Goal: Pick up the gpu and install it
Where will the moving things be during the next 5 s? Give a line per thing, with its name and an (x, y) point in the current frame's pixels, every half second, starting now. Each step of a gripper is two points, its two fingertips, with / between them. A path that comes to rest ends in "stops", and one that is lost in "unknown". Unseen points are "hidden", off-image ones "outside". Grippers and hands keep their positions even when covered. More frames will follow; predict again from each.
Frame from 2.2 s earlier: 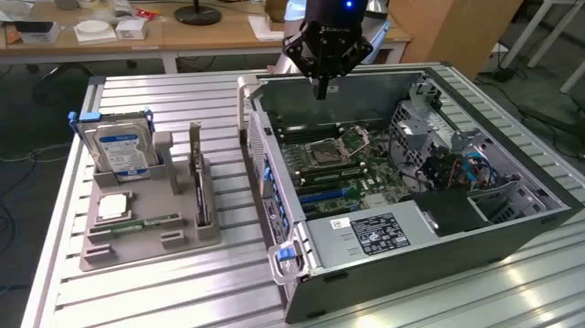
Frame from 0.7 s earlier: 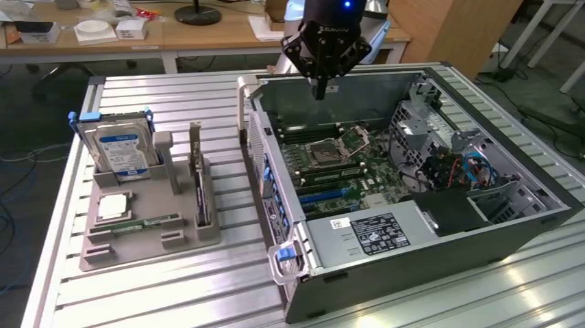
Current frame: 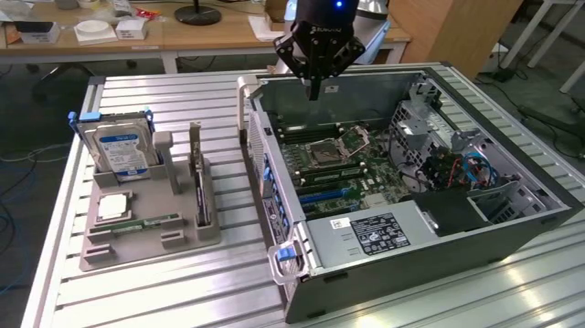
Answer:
gripper: (311, 99)/(311, 99) (306, 99)/(306, 99) (302, 99)/(302, 99) (297, 100)/(297, 100) (291, 100)/(291, 100) (284, 101)/(284, 101) (279, 102)/(278, 102) (272, 102)/(272, 102) (267, 103)/(266, 103) (261, 103)/(261, 103) (256, 104)/(256, 104)

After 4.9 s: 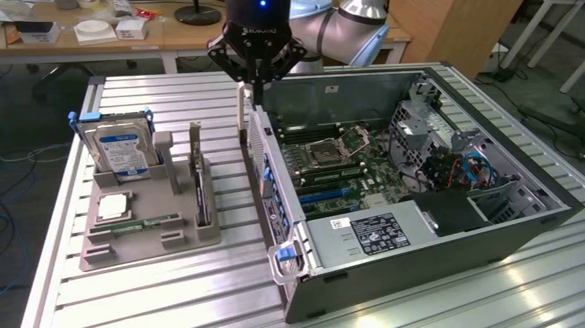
gripper: (257, 104)/(257, 104) (252, 104)/(252, 104) (248, 104)/(248, 104) (243, 105)/(243, 105) (238, 105)/(238, 105) (232, 106)/(232, 106) (227, 107)/(226, 107) (221, 107)/(221, 107) (216, 108)/(216, 108) (210, 109)/(210, 109) (203, 110)/(203, 110)

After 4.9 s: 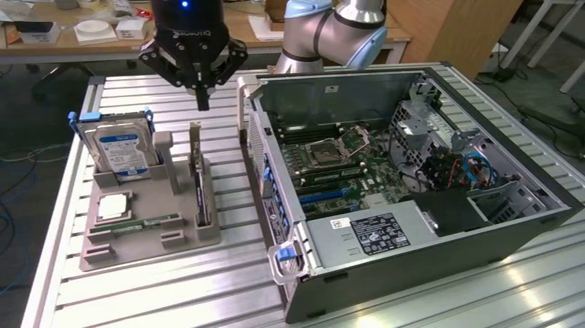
gripper: (204, 109)/(204, 109) (197, 110)/(197, 110) (189, 111)/(189, 111) (183, 112)/(182, 112) (183, 112)/(182, 112) (183, 112)/(182, 112) (183, 112)/(182, 112) (186, 113)/(179, 113) (195, 112)/(170, 114) (201, 111)/(163, 113) (204, 110)/(159, 113)

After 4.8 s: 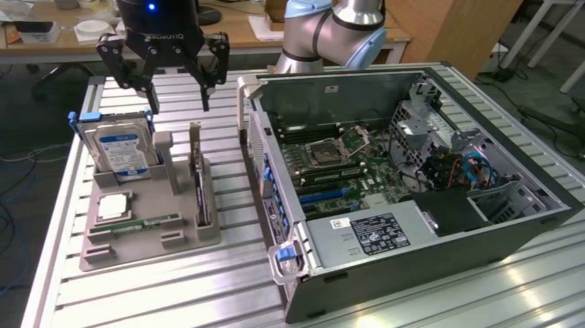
gripper: (204, 110)/(159, 113) (204, 110)/(159, 113) (204, 111)/(159, 115) (204, 112)/(159, 117) (205, 114)/(160, 119) (205, 116)/(160, 122) (205, 118)/(160, 124) (205, 120)/(161, 126) (205, 122)/(161, 128) stops

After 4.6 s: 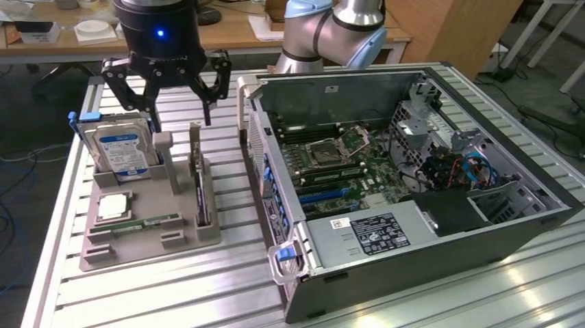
gripper: (206, 124)/(162, 130) (206, 126)/(162, 132) (206, 128)/(162, 135) (206, 130)/(163, 137) (207, 132)/(163, 139) (207, 134)/(163, 141) (207, 136)/(164, 143) (207, 137)/(164, 145) (207, 139)/(164, 147) stops

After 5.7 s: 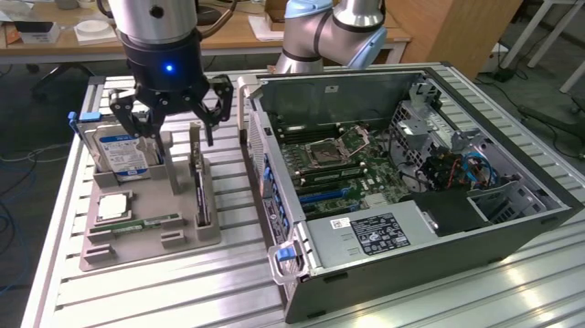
gripper: (208, 145)/(165, 153) (208, 146)/(166, 155) (208, 148)/(166, 157) (208, 149)/(166, 159) (208, 150)/(167, 160) (209, 152)/(168, 162) (210, 155)/(169, 165) stops

